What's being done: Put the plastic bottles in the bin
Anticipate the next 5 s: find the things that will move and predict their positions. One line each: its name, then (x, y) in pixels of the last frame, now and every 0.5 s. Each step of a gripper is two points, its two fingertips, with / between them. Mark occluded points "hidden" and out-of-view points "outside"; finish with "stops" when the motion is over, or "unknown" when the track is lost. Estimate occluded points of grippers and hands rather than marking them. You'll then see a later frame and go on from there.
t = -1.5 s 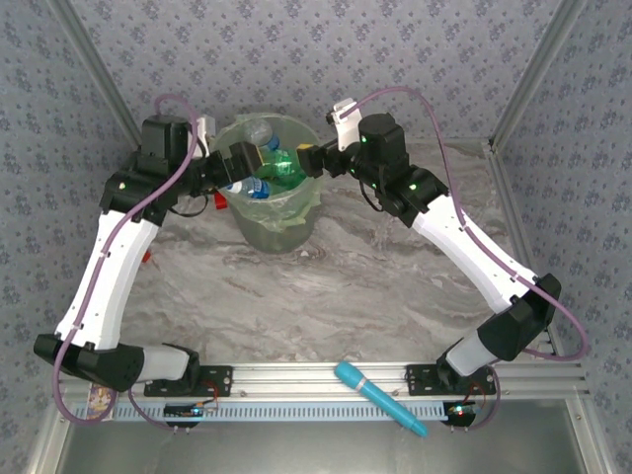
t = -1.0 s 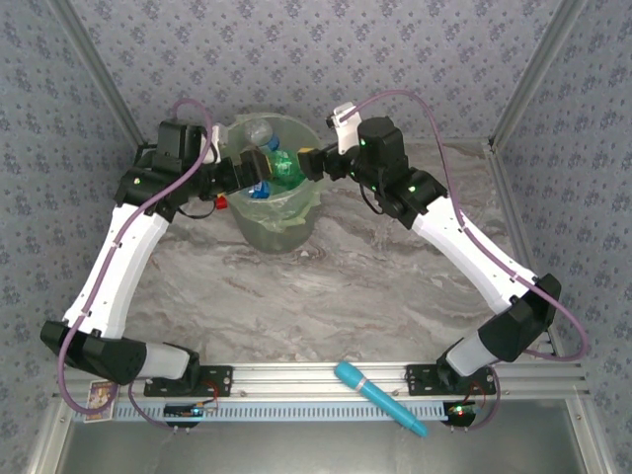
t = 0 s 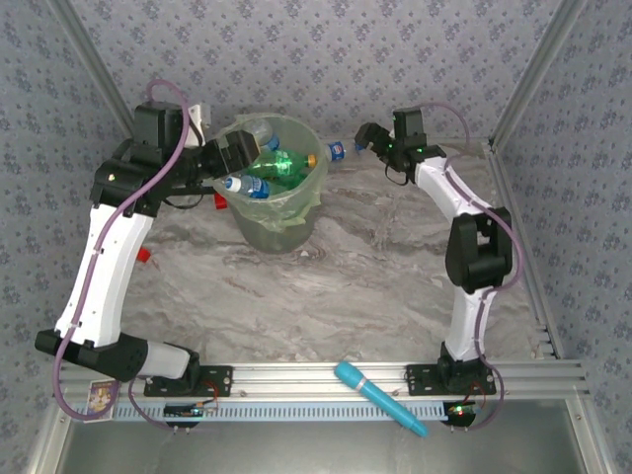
robot's left gripper: (217, 163)/(251, 148) (208, 162)/(244, 146) (200, 161)/(237, 143) (198, 163)/(235, 145) (195, 164)/(232, 146) (194, 165)/(231, 146) (192, 167)/(230, 149) (193, 169)/(230, 151) stops
robot's right gripper: (363, 137)/(386, 153) (371, 138)/(380, 158) (369, 135)/(373, 155) (364, 132)/(367, 152) (359, 133)/(363, 153) (359, 133)/(362, 152) (359, 138)/(361, 151) (360, 143)/(361, 151) (364, 148)/(366, 157) (365, 135)/(370, 149) (362, 133)/(366, 147)

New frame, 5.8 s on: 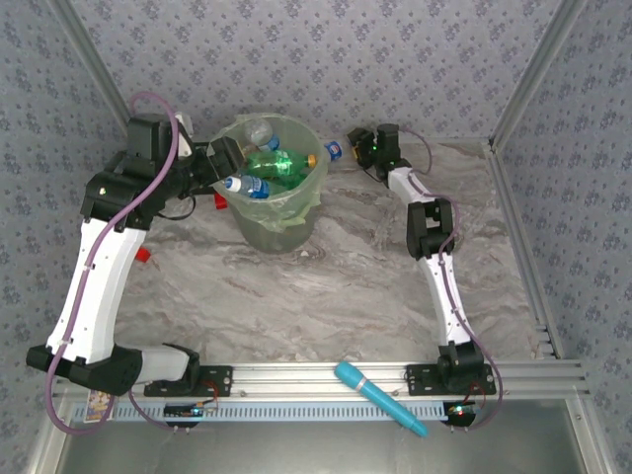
clear Pepsi bottle with blue cap: (330, 152) (326, 154) (325, 154) (326, 155) (326, 156) (327, 157) (327, 159) (326, 162) (329, 170) (346, 190) (359, 199)
robot's left gripper: (195, 172)/(232, 154) (195, 175)/(232, 157) (195, 174)/(232, 156) (195, 174)/(232, 156) (192, 175)/(229, 157) (194, 178)/(231, 160) (198, 175)/(234, 157) (195, 179)/(232, 162) (192, 180)/(229, 164) (200, 178)/(236, 164) (191, 183)/(229, 171)
robot's right gripper: (350, 137)/(354, 149) (346, 144)/(349, 151) (341, 141)/(347, 156) (323, 147)/(333, 163) (323, 151)/(329, 162) (340, 169)/(347, 181) (334, 159)/(342, 169) (313, 130)/(320, 141) (322, 151)/(330, 163) (341, 171)/(356, 186) (356, 189)/(374, 208)

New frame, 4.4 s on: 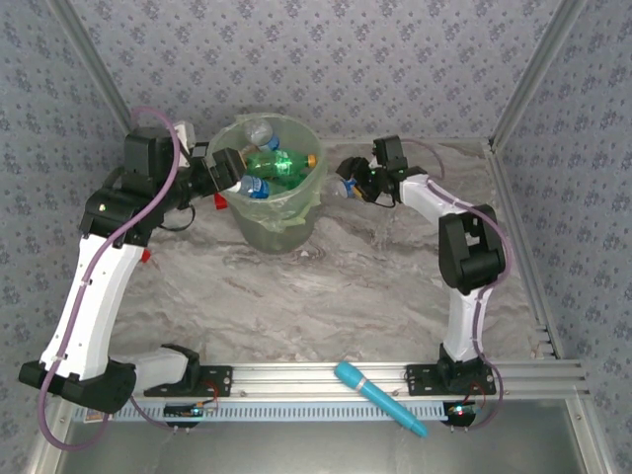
clear Pepsi bottle with blue cap: (344, 188) (356, 197) (369, 207) (380, 214) (360, 165) (326, 108) (295, 118) (288, 128) (288, 132) (287, 137) (288, 143)
robot's left gripper: (198, 177)/(235, 162) (192, 182)/(230, 170) (193, 186)/(230, 175) (195, 186)/(233, 177) (194, 183)/(232, 175) (184, 186)/(223, 176) (177, 192)/(217, 182) stops
robot's right gripper: (340, 174)/(354, 188) (353, 186)/(371, 205) (362, 195)/(377, 210) (364, 200)/(376, 211) (356, 152)/(373, 160) (307, 110)/(328, 104) (281, 125)/(299, 115) (275, 125)/(303, 110) (286, 114)/(302, 108) (292, 124)/(300, 122) (288, 132)/(297, 129)

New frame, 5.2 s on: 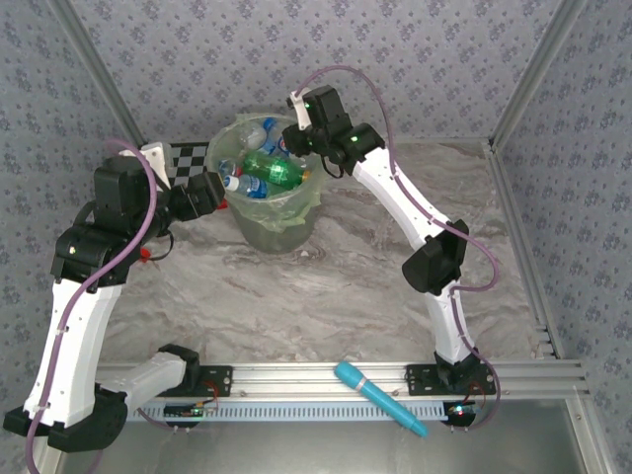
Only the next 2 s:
robot's left gripper: (172, 193)/(213, 182) (161, 202)/(204, 191) (151, 254)/(189, 240) (153, 256)/(189, 244) (159, 238)/(193, 228)
robot's right gripper: (290, 136)/(298, 133) (310, 124)/(328, 119) (391, 170)/(427, 173) (425, 226)/(461, 231) (421, 230)/(455, 232)

